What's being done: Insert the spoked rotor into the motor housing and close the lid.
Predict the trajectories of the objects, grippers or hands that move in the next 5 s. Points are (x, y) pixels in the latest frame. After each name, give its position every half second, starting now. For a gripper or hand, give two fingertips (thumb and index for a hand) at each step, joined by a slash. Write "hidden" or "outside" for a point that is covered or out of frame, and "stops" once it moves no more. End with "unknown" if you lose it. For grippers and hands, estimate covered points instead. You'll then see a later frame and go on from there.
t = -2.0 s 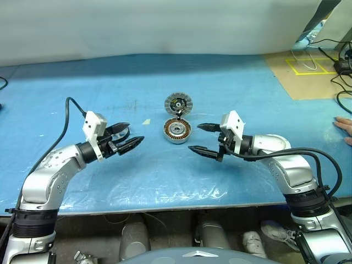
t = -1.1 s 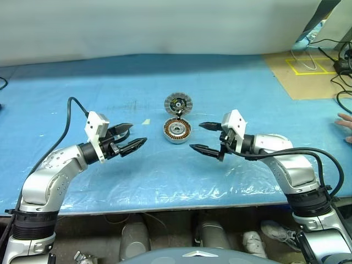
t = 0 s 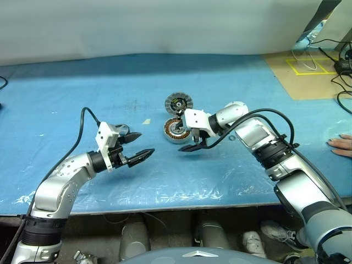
motor housing with copper windings: (178, 130) (176, 130) (176, 130) (176, 128) (178, 137) (178, 141) (178, 145) stops
round finned motor lid: (179, 104) (177, 104) (177, 104) (178, 103) (179, 110) (178, 114) (177, 118) stops
small metal ring: (232, 137) (230, 137) (230, 137) (230, 137) (231, 137) (230, 137) (230, 137) hidden hidden hidden (199, 126)
spoked rotor: (119, 133) (118, 133) (118, 133) (117, 133) (118, 133) (117, 133) (116, 134) (112, 135) stops
left gripper: (142, 134)/(155, 149) (139, 135)/(152, 150) (140, 135)/(153, 150) (141, 134)/(155, 148) (143, 134)/(156, 148) (144, 134)/(158, 149) (146, 135)/(159, 150) (153, 130)/(164, 150) (169, 133)/(176, 156) (164, 132)/(171, 155) (157, 131)/(166, 152)
right gripper: (175, 127)/(178, 150) (179, 126)/(184, 148) (174, 127)/(181, 148) (175, 128)/(182, 141) (179, 133)/(186, 147) (179, 131)/(188, 149) (179, 130)/(190, 151) (230, 121)/(219, 135) (230, 131)/(217, 139) (226, 127)/(212, 135) (218, 123)/(205, 132)
human hand: (331, 151)/(327, 143) (329, 148)/(325, 141) (329, 148)/(325, 141) (328, 148)/(323, 140) (329, 149)/(325, 142) (328, 149)/(324, 142) (328, 149)/(323, 141) (321, 140)/(301, 129) (237, 130)/(229, 138) (275, 132)/(265, 136) (322, 135)/(311, 133)

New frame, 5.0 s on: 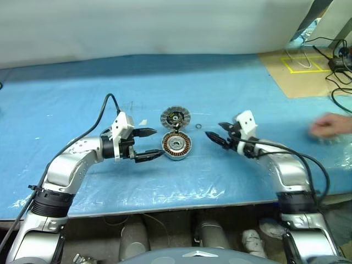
small metal ring: (199, 126) (200, 127) (198, 125) (193, 119) (193, 119) (192, 119) (194, 119) (222, 137) (206, 139) (191, 141) (178, 141)
spoked rotor: (112, 136) (113, 136) (113, 136) (113, 136) (113, 135) (114, 134) (117, 133) (119, 133) (118, 134) (116, 135) (114, 135)
left gripper: (157, 131)/(166, 152) (158, 129)/(168, 149) (160, 129)/(170, 149) (159, 128)/(169, 148) (148, 123)/(158, 141) (138, 119)/(149, 137) (140, 120)/(150, 137) (145, 119)/(153, 137) (149, 125)/(157, 146) (153, 132)/(161, 154) (157, 137)/(163, 160)
right gripper: (218, 123)/(205, 132) (205, 120)/(193, 129) (204, 123)/(197, 129) (202, 127)/(199, 129) (198, 120)/(192, 127) (195, 114)/(186, 125) (194, 117)/(191, 122) (225, 134)/(219, 137) (208, 134)/(204, 139) (192, 135)/(189, 141) (178, 134)/(177, 141)

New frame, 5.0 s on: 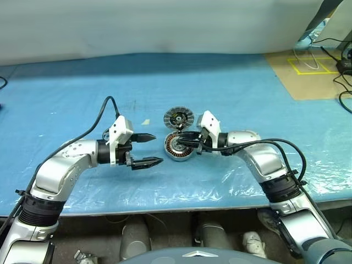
right gripper: (178, 134)/(177, 141) (174, 141)/(173, 147) (176, 140)/(174, 146) (177, 138)/(175, 147) (179, 136)/(175, 149) (180, 128)/(179, 131) (177, 137)/(176, 140) (177, 140)/(176, 143) (179, 141)/(179, 144) (176, 137)/(175, 139) (177, 141)/(176, 143)

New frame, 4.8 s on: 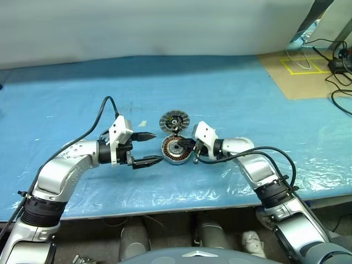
left gripper: (157, 136)/(164, 158) (156, 137)/(164, 159) (156, 137)/(164, 159) (157, 136)/(165, 158) (158, 135)/(165, 157) (158, 138)/(165, 160) (156, 142)/(164, 163) (156, 143)/(163, 164) (154, 142)/(161, 163) (141, 133)/(150, 152) (129, 125)/(139, 141)

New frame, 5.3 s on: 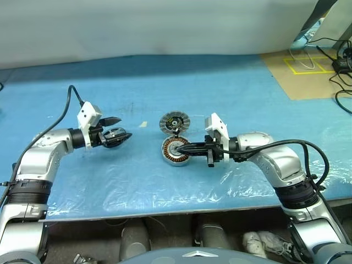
spoked rotor: (114, 137) (116, 136) (118, 135) (117, 135) (117, 134) (116, 136) (115, 138) (113, 140) (116, 143) (131, 147) (161, 142)
left gripper: (122, 119)/(133, 134) (118, 124)/(123, 136) (115, 129)/(118, 142) (115, 131)/(119, 143) (115, 129)/(117, 140) (115, 129)/(117, 141) (114, 132)/(115, 144) (113, 133)/(114, 146) (116, 138)/(116, 147) (131, 141)/(130, 151) (159, 136)/(158, 146)
right gripper: (177, 148)/(176, 150) (178, 147)/(178, 149) (180, 148)/(179, 150) (181, 148)/(180, 150) (182, 149)/(181, 151) (183, 150)/(182, 151) (183, 151)/(183, 152) (184, 151)/(183, 152) (184, 151)/(184, 153) (189, 148)/(189, 150) (198, 152)/(197, 154)
human hand: outside outside (346, 165)/(329, 146) (338, 160)/(321, 142) (335, 158)/(318, 141) (335, 158)/(318, 141) (335, 158)/(318, 141) (333, 157)/(317, 140) (334, 157)/(317, 140) (339, 161)/(322, 143) (339, 161)/(323, 144)

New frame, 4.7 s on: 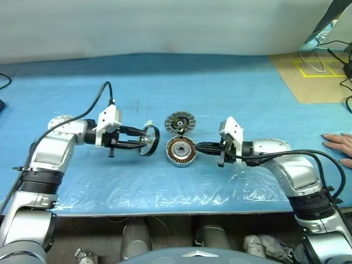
spoked rotor: (149, 140) (169, 143) (177, 144) (179, 142) (181, 143) (182, 145) (181, 144) (181, 144) (183, 148) stops
left gripper: (147, 134)/(146, 145) (166, 137)/(166, 147) (175, 138)/(175, 147) (178, 136)/(178, 144) (181, 137)/(180, 145) (181, 139)/(179, 148) (179, 137)/(177, 148) (178, 136)/(175, 148) (166, 123)/(167, 138) (153, 110)/(159, 123) (167, 113)/(171, 120)
right gripper: (195, 145)/(194, 147) (200, 156)/(200, 158) (202, 157)/(201, 159) (201, 156)/(200, 157) (200, 157)/(200, 159) (200, 157)/(200, 159) (201, 156)/(200, 158) (201, 156)/(200, 157) (192, 149)/(192, 151) (182, 140)/(181, 142) (194, 141)/(193, 143)

